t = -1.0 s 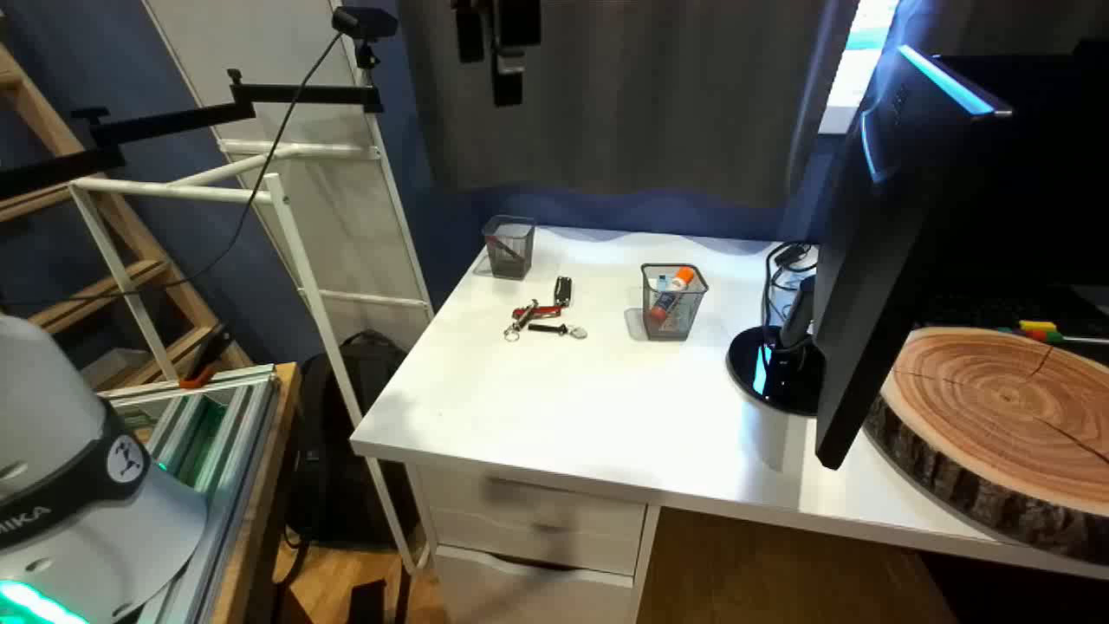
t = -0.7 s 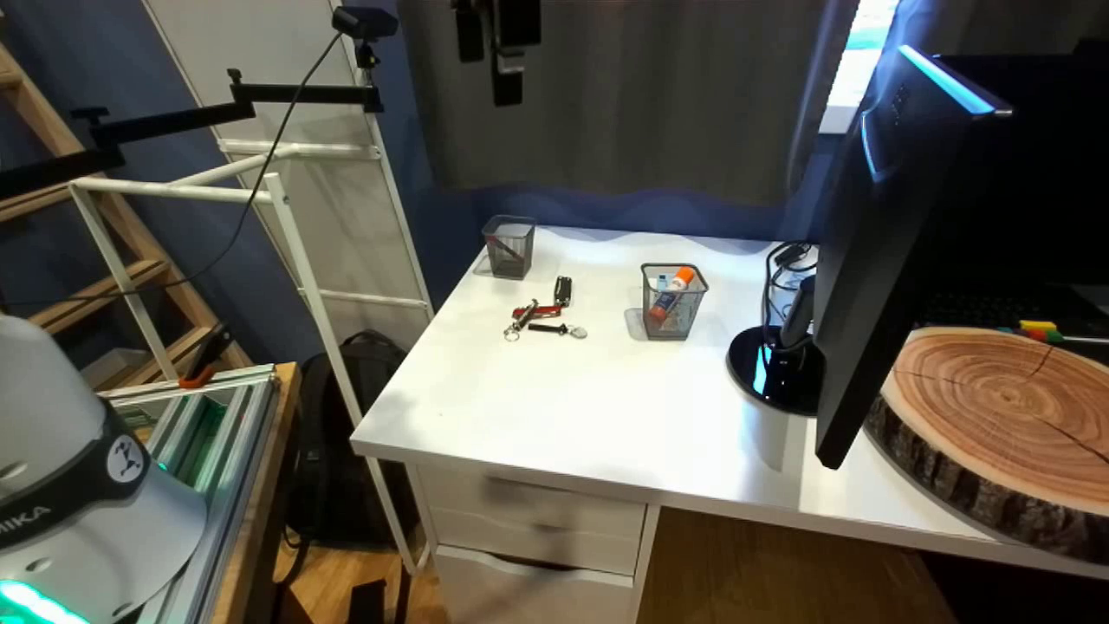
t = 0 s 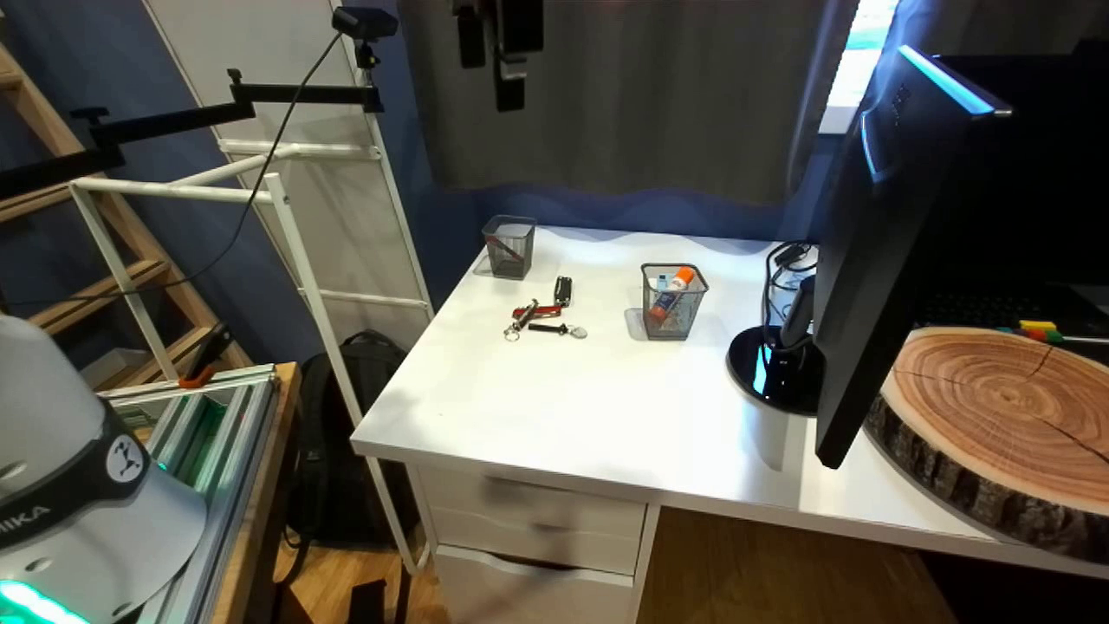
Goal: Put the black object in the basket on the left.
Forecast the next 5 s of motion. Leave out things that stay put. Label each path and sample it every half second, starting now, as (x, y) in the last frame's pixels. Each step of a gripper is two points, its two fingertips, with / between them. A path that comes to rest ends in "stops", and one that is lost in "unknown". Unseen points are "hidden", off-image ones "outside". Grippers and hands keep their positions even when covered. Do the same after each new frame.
black tool with round silver end: (556, 329) (556, 329) (556, 329) (556, 329) (556, 329) (556, 329) (556, 329) (556, 329) (567, 315) (599, 270) (602, 232)
gripper: (514, 111)/(480, 72) (557, 217)/(519, 186) (567, 247)/(528, 218) (582, 271)/(564, 238) (560, 314)/(562, 285) (567, 321)/(573, 292) (565, 332)/(573, 304) (561, 333)/(565, 321) (563, 331)/(565, 325) (612, 261)/(612, 254) (613, 228)/(612, 222)

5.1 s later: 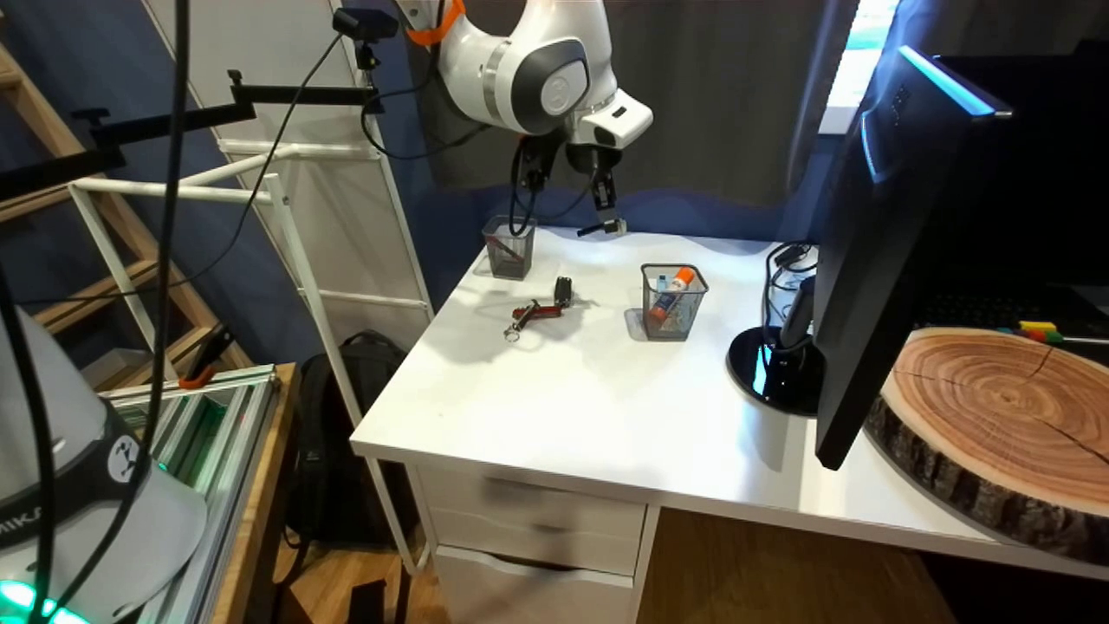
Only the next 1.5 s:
black tool with round silver end: (603, 227) (590, 216) (548, 182) (530, 195)
gripper: (613, 229)/(612, 222) (604, 219)/(602, 213) (559, 183)/(555, 178) (538, 197)/(534, 193)

